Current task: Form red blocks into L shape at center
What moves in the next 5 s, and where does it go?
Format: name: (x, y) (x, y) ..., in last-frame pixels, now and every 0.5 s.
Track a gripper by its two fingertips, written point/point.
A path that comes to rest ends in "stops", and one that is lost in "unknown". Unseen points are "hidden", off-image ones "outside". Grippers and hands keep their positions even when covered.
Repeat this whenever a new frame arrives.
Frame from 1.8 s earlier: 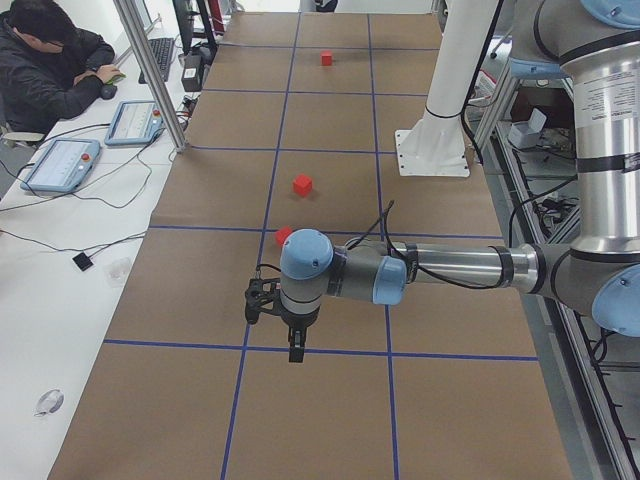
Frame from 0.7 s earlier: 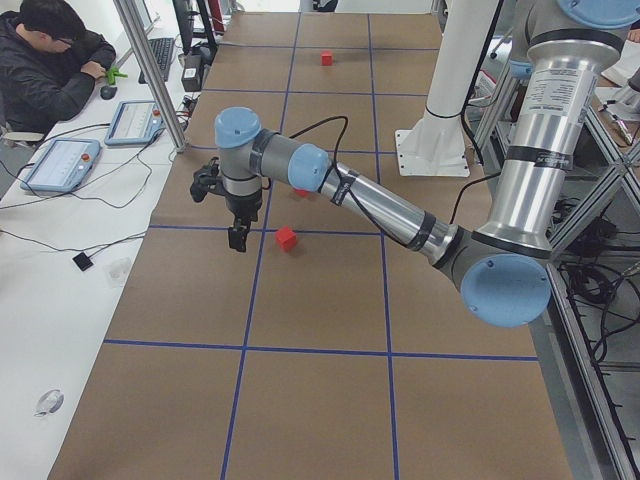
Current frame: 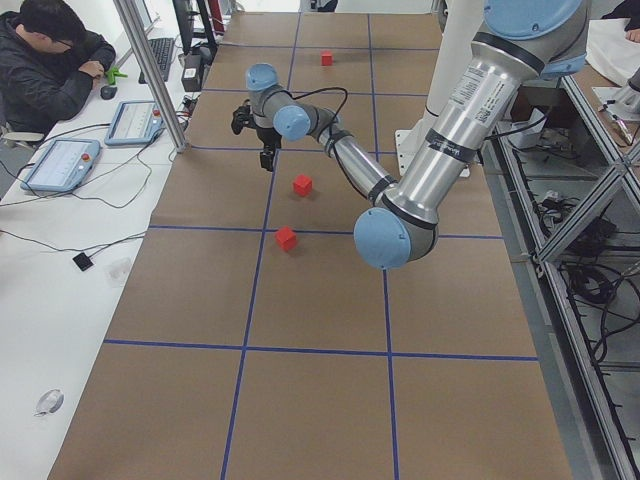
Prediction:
red cube: (302, 185) (302, 185) (302, 185) (302, 185) (302, 185) (302, 181) (295, 158) (289, 141) (289, 142) stops
robot's left gripper: (270, 171)/(277, 150) (284, 180)/(294, 163) (289, 186)/(299, 169) (298, 187)/(308, 170) (298, 193)/(309, 177) (302, 189)/(306, 177) (299, 165)/(299, 154) (287, 145)/(287, 135) (288, 146)/(289, 136) (291, 148)/(292, 139) (295, 149)/(296, 140)

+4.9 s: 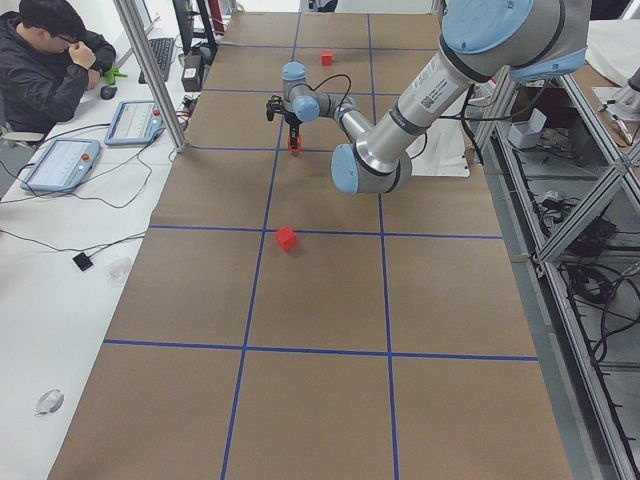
robot's left gripper: (295, 149)/(296, 140) (294, 150)/(295, 141) (292, 151)/(293, 141) (285, 144)/(287, 130) (261, 133)/(262, 118) (246, 155)/(248, 136) (243, 173)/(246, 154) stops
robot's right gripper: (313, 10)/(314, 5) (313, 10)/(314, 5) (313, 10)/(314, 5) (309, 8)/(310, 3) (304, 8)/(305, 1) (309, 33)/(307, 25) (320, 49)/(318, 40) (326, 57)/(324, 48) (329, 60)/(326, 51) (330, 61)/(327, 52) (326, 61)/(324, 56)

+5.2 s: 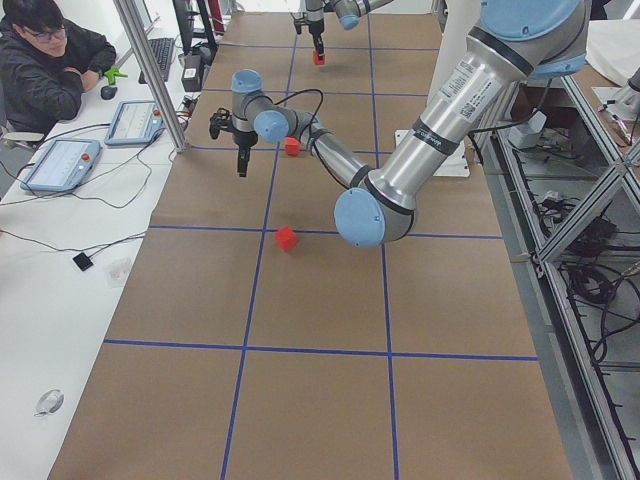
red cube: (319, 58) (315, 75) (318, 96) (319, 116) (315, 132) (311, 141) stops
robot's left gripper: (243, 177)/(247, 158) (233, 199)/(241, 180) (224, 235)/(236, 214) (225, 243)/(237, 222) stops
robot's right gripper: (322, 61)/(320, 56) (301, 62)/(299, 58) (308, 89)/(307, 83) (324, 123)/(323, 115) (319, 141)/(319, 133) (310, 145)/(311, 136) (308, 144)/(310, 136) stops

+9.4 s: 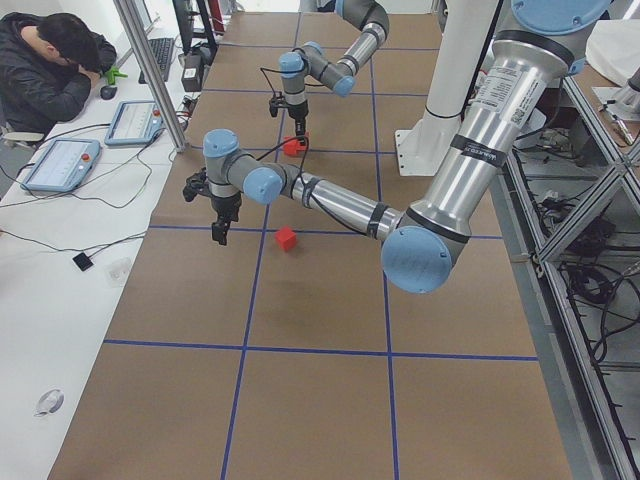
robot's left gripper: (223, 244)/(235, 222) (223, 243)/(235, 222) (223, 243)/(234, 222) (223, 244)/(235, 222) (223, 244)/(234, 223) (223, 244)/(234, 223) (223, 244)/(234, 222) (223, 244)/(234, 222) (223, 243)/(234, 222) (228, 236)/(235, 213) (264, 234)/(263, 213)
robot's right gripper: (304, 146)/(304, 138) (303, 146)/(304, 138) (304, 146)/(304, 138) (304, 146)/(304, 138) (303, 146)/(304, 138) (303, 147)/(304, 139) (303, 147)/(303, 139) (302, 147)/(303, 138) (295, 133)/(297, 121) (288, 109)/(290, 96) (285, 91)/(286, 79)

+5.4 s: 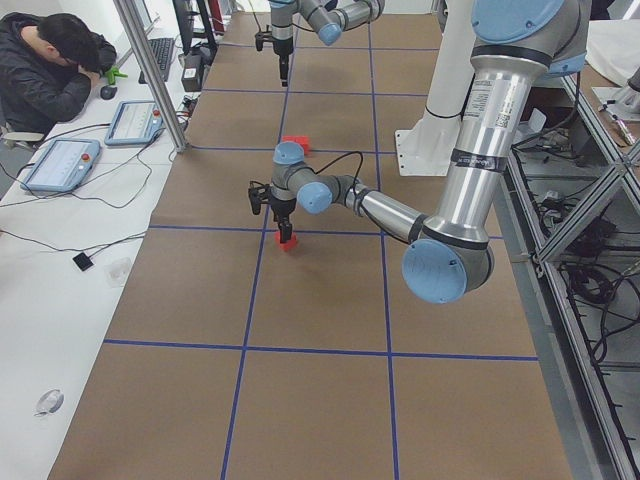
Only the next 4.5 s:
red cube: (286, 238) (286, 238) (286, 238) (286, 238) (286, 238) (286, 238) (286, 239) (286, 240) (274, 218) (265, 201)
robot's left gripper: (282, 242)/(277, 222) (285, 241)/(278, 221) (287, 243)/(280, 223) (287, 244)/(280, 225) (286, 246)/(280, 230) (286, 247)/(280, 233) (286, 247)/(280, 234) (284, 247)/(279, 235) (272, 233)/(267, 223) (266, 188)/(258, 180)

